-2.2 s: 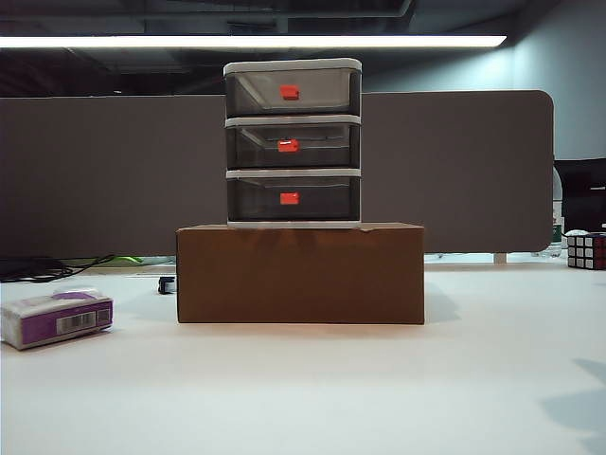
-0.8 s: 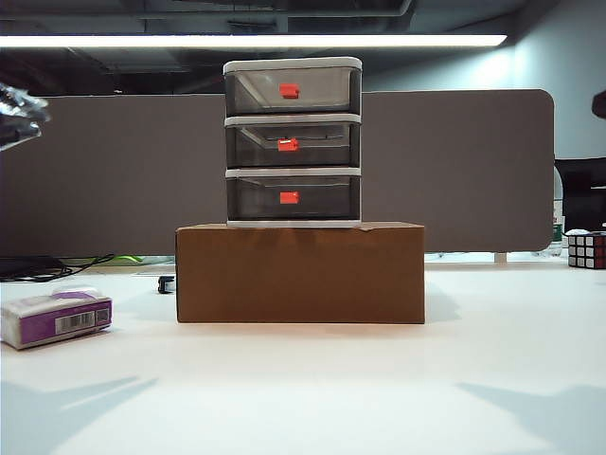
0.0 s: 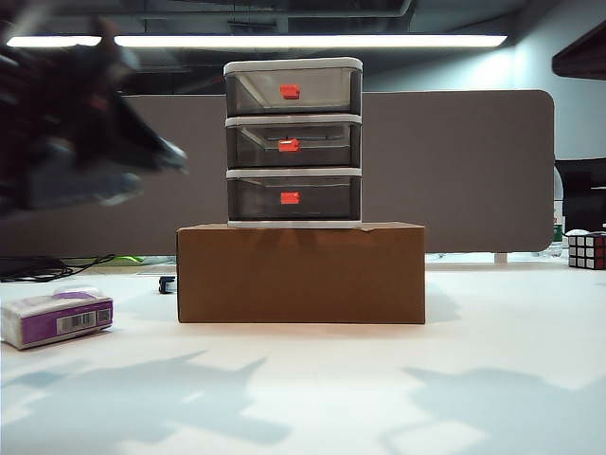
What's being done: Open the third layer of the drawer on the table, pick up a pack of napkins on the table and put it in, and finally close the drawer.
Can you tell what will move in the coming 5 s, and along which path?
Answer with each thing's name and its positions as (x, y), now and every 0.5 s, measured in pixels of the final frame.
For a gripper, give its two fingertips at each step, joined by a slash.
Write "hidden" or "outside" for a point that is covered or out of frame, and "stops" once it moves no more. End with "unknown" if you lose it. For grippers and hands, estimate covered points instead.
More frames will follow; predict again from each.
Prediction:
robot's left gripper: (144, 187)/(186, 168) (220, 175)/(260, 159) (248, 219)/(294, 212) (271, 194)/(315, 186) (268, 204)/(311, 199) (265, 204)/(306, 197) (275, 207)/(304, 203) (278, 206)/(308, 202) (276, 197)/(305, 194) (280, 196)/(301, 194) (283, 197)/(298, 195)
robot's right gripper: (557, 72)/(557, 72) (513, 78)/(513, 78) (464, 91)/(464, 91) (397, 85)/(397, 85) (381, 73)/(381, 73) (380, 76)/(380, 76) (379, 77)/(379, 77) (379, 76)/(379, 76) (379, 76)/(379, 76) (370, 85)/(370, 85) (322, 105)/(322, 105)

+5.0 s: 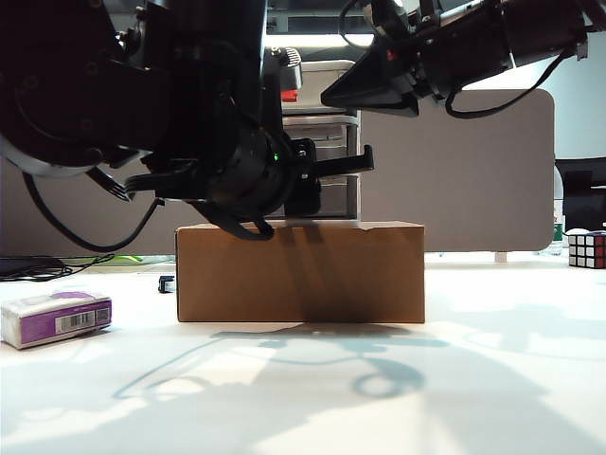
translucent third drawer with red handle: (293, 198) (294, 198) (304, 198) (308, 197) (303, 196) (303, 196) (303, 196) (303, 196) (307, 196) (314, 196) (321, 196)
small plastic three-drawer cabinet: (292, 144) (294, 145) (303, 144) (307, 144) (304, 145) (304, 145) (304, 145) (304, 145) (306, 145) (309, 145) (311, 145)
robot's left gripper: (283, 196)/(298, 195) (288, 200)/(292, 200) (307, 199)/(311, 198) (296, 192)/(301, 191) (281, 192)/(284, 192) (274, 204)/(320, 194) (283, 208)/(329, 199) (295, 200)/(329, 196) (298, 198)/(312, 196) (314, 201)/(318, 201) (322, 201)/(327, 200)

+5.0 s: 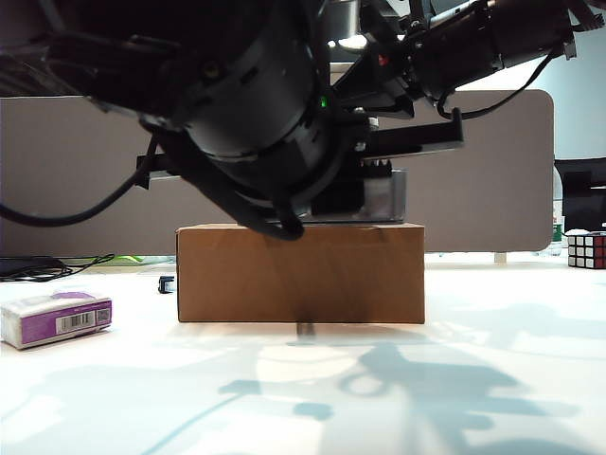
purple and white napkin pack: (57, 319) (57, 319) (57, 319) (57, 319) (57, 319) (58, 320) (61, 320) (75, 276) (128, 95) (253, 94) (317, 157)
robot's left gripper: (322, 201)/(327, 201) (339, 168)/(374, 164) (96, 114)/(128, 120) (63, 231)/(96, 225) (60, 278)/(99, 283) (43, 298)/(77, 315) (57, 327)/(87, 342) (59, 329)/(75, 336) (141, 108)/(155, 105) (290, 106)/(306, 102) (330, 167)/(349, 166)
robot's right gripper: (320, 109)/(320, 109) (320, 110)/(320, 110) (318, 119)/(318, 119) (316, 118)/(316, 118) (315, 118)/(315, 118) (315, 121)/(315, 121) (316, 128)/(316, 128) (316, 127)/(316, 127) (316, 113)/(316, 113) (317, 83)/(317, 83) (325, 45)/(325, 45)

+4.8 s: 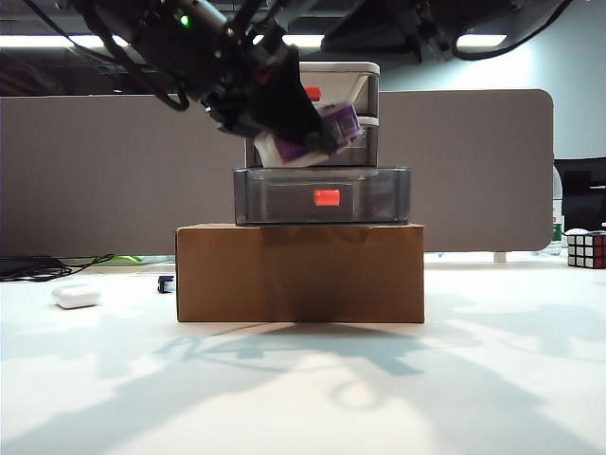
purple and white napkin pack: (309, 136) (328, 180) (337, 198) (335, 198) (323, 198) (322, 198) (320, 200) stops
translucent third drawer with red handle: (323, 196) (323, 197) (324, 197) (323, 197) (310, 197) stops
robot's left gripper: (319, 148)/(335, 147) (323, 172)/(354, 170) (275, 82)/(280, 71) (285, 193)/(286, 191) (285, 195)/(286, 195) (299, 213)/(301, 213) (300, 187)/(301, 187) (270, 168)/(271, 168) (70, 83)/(72, 82) outside outside
robot's right gripper: (322, 52)/(322, 52) (327, 47)/(327, 47) (327, 47)/(327, 47) (328, 47)/(328, 47) (328, 47)/(328, 47) (330, 49)/(330, 49) (330, 49)/(330, 49) (357, 4)/(357, 4) outside outside outside

